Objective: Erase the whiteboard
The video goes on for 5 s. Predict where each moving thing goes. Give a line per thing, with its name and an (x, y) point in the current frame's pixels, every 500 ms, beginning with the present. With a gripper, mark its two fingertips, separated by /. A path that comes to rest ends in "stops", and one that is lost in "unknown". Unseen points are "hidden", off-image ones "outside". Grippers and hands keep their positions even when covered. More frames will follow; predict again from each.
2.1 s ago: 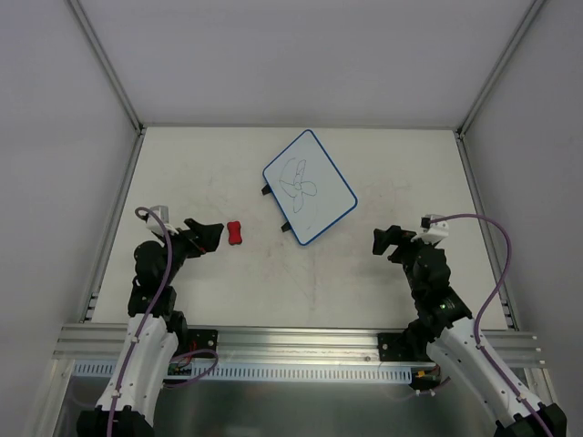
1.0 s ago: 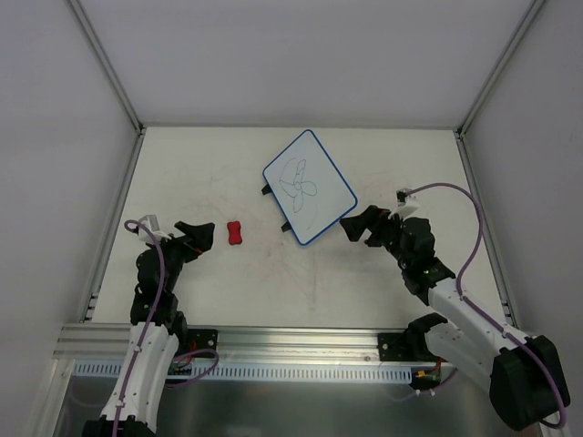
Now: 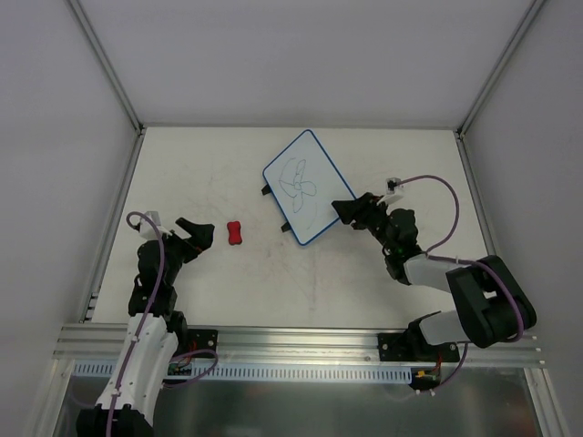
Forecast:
red bone-shaped eraser: (234, 232) (234, 232) (234, 232) (234, 232) (234, 232) (234, 232) (235, 231) (242, 219) (270, 168) (301, 156) (309, 163)
left gripper: (213, 227)/(180, 218) (220, 218)/(190, 199) (226, 216)/(217, 194) (220, 239)/(247, 229) (219, 235)/(245, 227) (225, 231)/(246, 227) (228, 230)/(243, 227) (236, 218)/(249, 214) (267, 169)/(272, 160) (297, 157)/(305, 149) (303, 163)/(312, 157)
right gripper: (332, 203)/(353, 226) (340, 202)/(349, 215) (340, 201)/(347, 211) stops

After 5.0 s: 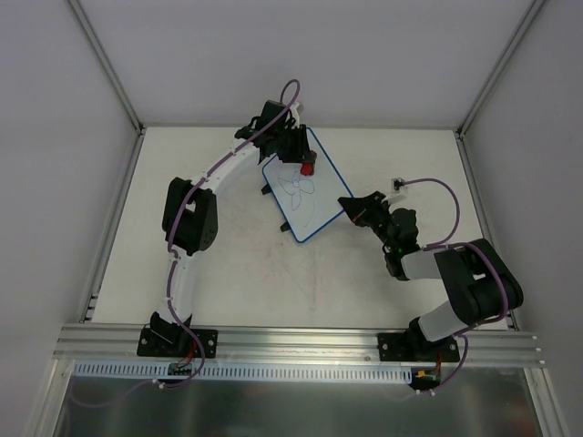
red bone-shaped eraser: (309, 163) (281, 164) (266, 173) (292, 172) (308, 179) (279, 186) (289, 185) (306, 186) (315, 190) (320, 192) (297, 193)
left gripper: (303, 163)/(312, 157) (274, 165)/(284, 159) (260, 174)/(270, 168) (286, 173)/(295, 166) (303, 181)/(312, 173) (273, 188)/(281, 180) (283, 188)/(292, 180) (301, 189)/(311, 181) (311, 193)/(320, 184) (315, 195)/(324, 186) (292, 196)/(300, 187)

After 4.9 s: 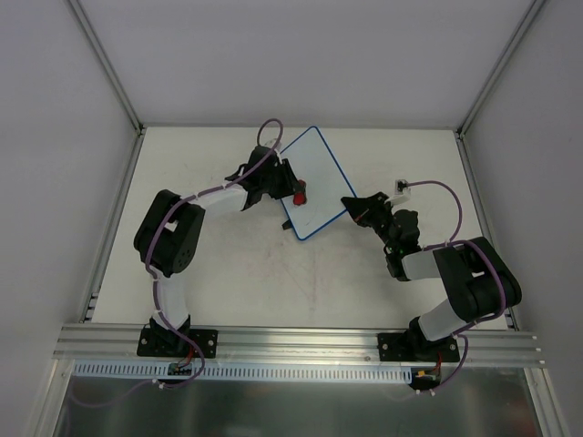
red bone-shaped eraser: (299, 192) (292, 195) (292, 195) (299, 200) (310, 207) (315, 213) (314, 219) (297, 239) (291, 226) (302, 225) (301, 217)
left gripper: (293, 195)/(302, 187) (287, 198)/(294, 189) (287, 198)/(295, 189) (294, 203)/(303, 194) (304, 211)/(313, 201) (310, 216)/(319, 207) (309, 222)/(317, 213) (291, 241)/(302, 234) (285, 231)/(295, 220) (295, 228)/(307, 220) (295, 220)/(303, 211)

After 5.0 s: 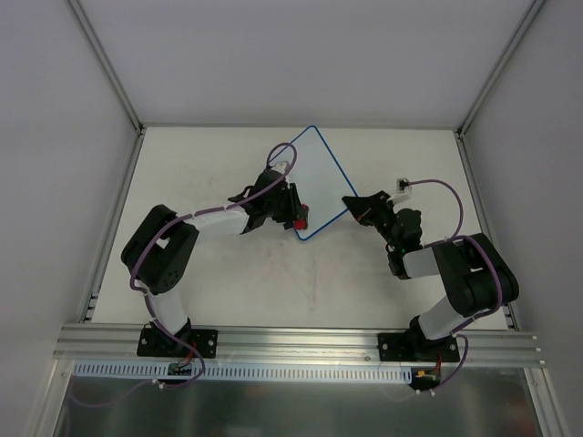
red bone-shaped eraser: (301, 217) (298, 208) (291, 198) (281, 190) (281, 178) (278, 173) (276, 171) stops
left gripper: (295, 220)/(303, 211) (293, 210)/(301, 202) (285, 201)/(294, 193) (275, 194)/(285, 186) (275, 182)/(287, 177) (272, 175)/(285, 173) (271, 173)/(283, 171) stops

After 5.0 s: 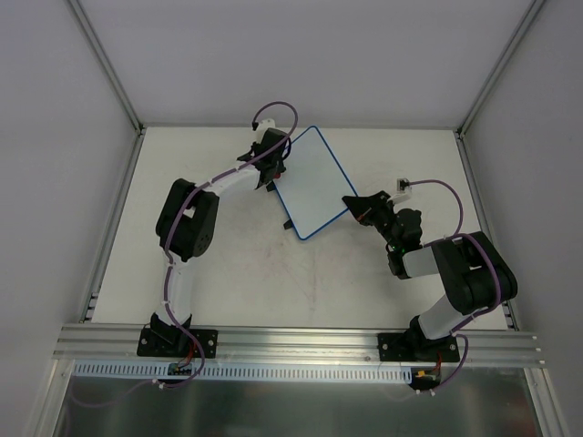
red bone-shaped eraser: (276, 168) (281, 167) (257, 178) (237, 199) (226, 234) (225, 245) stops
left gripper: (271, 169)/(284, 168) (275, 169)/(289, 168) (252, 184)/(261, 176) (232, 206)/(239, 195) (220, 238)/(230, 229) (217, 247)/(233, 241) (221, 243)/(228, 224) (230, 238)/(220, 206) (229, 239)/(214, 204) (221, 240)/(204, 208) (220, 240)/(201, 210)
right gripper: (343, 198)/(350, 208) (343, 198)/(350, 208) (343, 198)/(350, 208) (343, 198)/(350, 208) (343, 198)/(350, 208) (343, 198)/(350, 208) (339, 199)/(350, 212) (336, 201)/(351, 217) (332, 200)/(354, 222) (346, 210)/(370, 239) (362, 227)/(384, 255)

